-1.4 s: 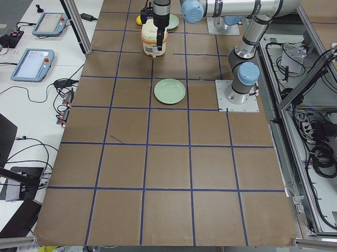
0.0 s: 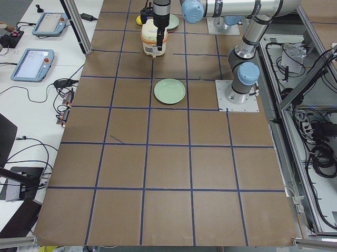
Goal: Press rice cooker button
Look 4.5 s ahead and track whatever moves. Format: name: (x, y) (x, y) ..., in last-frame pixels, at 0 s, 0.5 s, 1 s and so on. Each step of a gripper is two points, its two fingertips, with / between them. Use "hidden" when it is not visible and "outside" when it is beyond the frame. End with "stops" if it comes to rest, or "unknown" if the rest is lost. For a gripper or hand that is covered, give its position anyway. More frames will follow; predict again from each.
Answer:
left gripper: (156, 20)/(156, 19) (156, 22)/(156, 22) (156, 24)/(156, 24) (156, 26)/(156, 25) (156, 27)/(156, 26) (156, 27)/(156, 27) (156, 28)/(156, 28) (156, 27)/(156, 26) (156, 24)/(156, 24) (156, 23)/(156, 22)

